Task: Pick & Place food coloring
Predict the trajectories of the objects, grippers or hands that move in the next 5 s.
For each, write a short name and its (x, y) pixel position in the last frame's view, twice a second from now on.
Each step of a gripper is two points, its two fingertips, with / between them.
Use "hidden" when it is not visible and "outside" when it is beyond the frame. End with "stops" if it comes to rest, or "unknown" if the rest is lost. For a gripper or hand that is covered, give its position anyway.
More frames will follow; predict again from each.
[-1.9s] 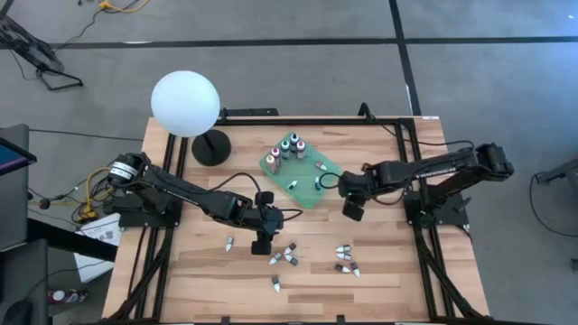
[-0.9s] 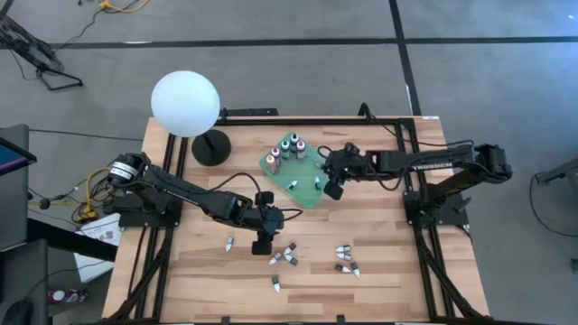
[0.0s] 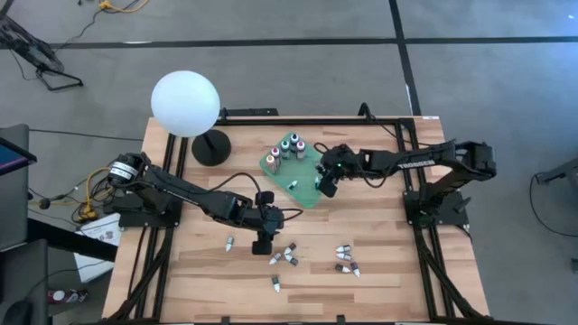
robot's left gripper: (280, 221)/(280, 232) (276, 223)/(276, 233) (248, 233)/(250, 243) (227, 230)/(232, 239) (222, 230)/(230, 236) (227, 235)/(234, 241) (232, 243)/(237, 251) (231, 247)/(235, 256) (229, 249)/(232, 258) stops
robot's right gripper: (319, 173)/(321, 168) (316, 181)/(321, 171) (321, 195)/(323, 184) (325, 220)/(324, 207) (326, 228)/(324, 214) stops

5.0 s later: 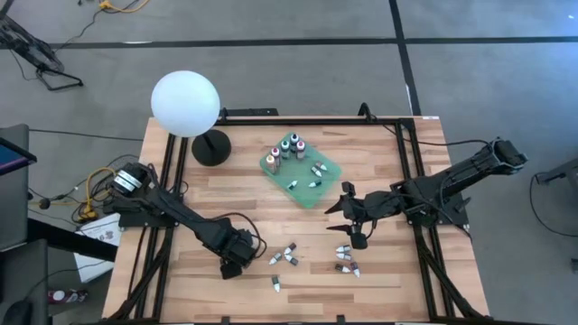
robot's left gripper: (228, 248)/(230, 258) (229, 247)/(230, 256) (229, 248)/(231, 255) (229, 249)/(230, 254) (237, 249)/(238, 254) (254, 240)/(254, 245) (289, 203)/(290, 208) (307, 184)/(308, 189) (312, 170)/(314, 174) (315, 163)/(320, 172) (305, 186)/(306, 197)
robot's right gripper: (327, 228)/(325, 214) (327, 228)/(325, 214) (327, 228)/(325, 214) (327, 228)/(325, 214) (327, 228)/(325, 214) (328, 228)/(325, 214) (329, 229)/(327, 215) (329, 228)/(327, 215) (330, 228)/(327, 215) (329, 228)/(327, 215) (335, 237)/(334, 224)

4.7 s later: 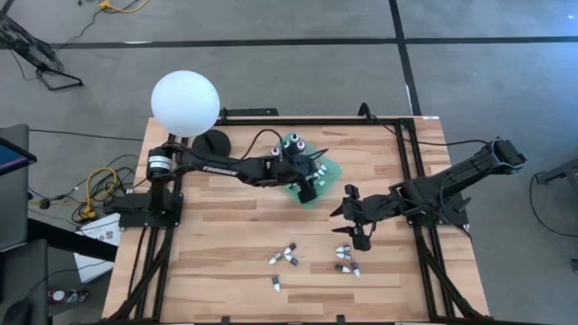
robot's left gripper: (314, 166)/(318, 177) (291, 211)/(290, 222) (270, 253)/(268, 264) stops
robot's right gripper: (332, 231)/(330, 217) (339, 247)/(338, 234) (342, 255)/(341, 242) (345, 250)/(344, 240) (344, 250)/(343, 242) (344, 251)/(343, 241) (345, 250)/(344, 241) (344, 248)/(344, 243) (343, 248)/(342, 243) (340, 246)/(339, 241) (328, 226)/(328, 221)

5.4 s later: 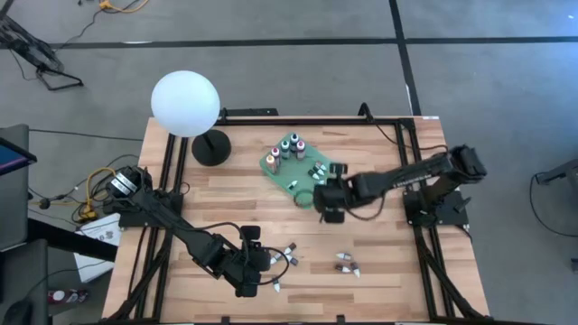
small gray food coloring bottle: hidden hidden hidden (308, 174) (295, 165) (291, 163) stops
robot's left gripper: (267, 254)/(266, 264) (266, 254)/(265, 264) (266, 254)/(265, 264) (266, 253)/(266, 263) (271, 255)/(271, 265) (275, 250)/(276, 260) (277, 254)/(278, 263) (279, 254)/(281, 263) (275, 255)/(276, 263) (273, 252)/(273, 260) (273, 253)/(273, 258)
robot's right gripper: (325, 192)/(326, 187) (319, 173)/(320, 169) (321, 168)/(323, 164) (320, 171)/(325, 162) (324, 191)/(328, 181) (343, 227)/(345, 215) (355, 247)/(357, 235) stops

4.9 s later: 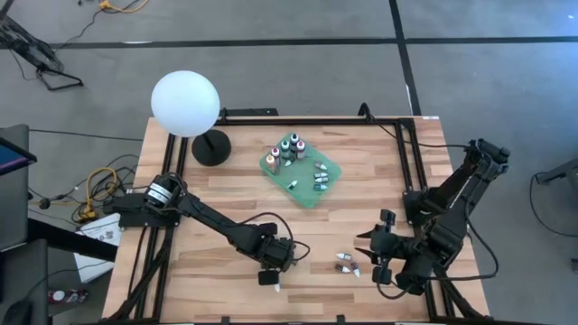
robot's left gripper: (273, 253)/(273, 258) (279, 253)/(278, 257) (299, 209)/(299, 214) (317, 168)/(318, 173) (323, 166)/(324, 170) (325, 167)/(326, 172) (325, 166)/(327, 171) (324, 165)/(327, 174) (299, 182)/(300, 190) (288, 199)/(288, 207) (273, 219)/(273, 227)

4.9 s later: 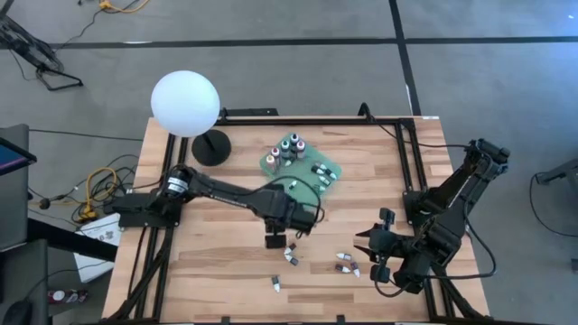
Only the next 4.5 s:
robot's left gripper: (275, 213)/(275, 221) (275, 243)/(274, 251) (283, 279)/(280, 288) (280, 271)/(277, 279) (279, 273)/(276, 280) (279, 274)/(274, 285) (280, 274)/(274, 288) (278, 274)/(272, 287) (277, 276)/(274, 284) (276, 275)/(275, 281)
robot's right gripper: (355, 246)/(356, 236) (355, 246)/(356, 236) (353, 248)/(355, 238) (353, 249)/(355, 239) (353, 249)/(355, 239) (353, 249)/(355, 239) (353, 249)/(355, 239) (351, 251)/(352, 242) (346, 253)/(347, 243) (346, 253)/(347, 244)

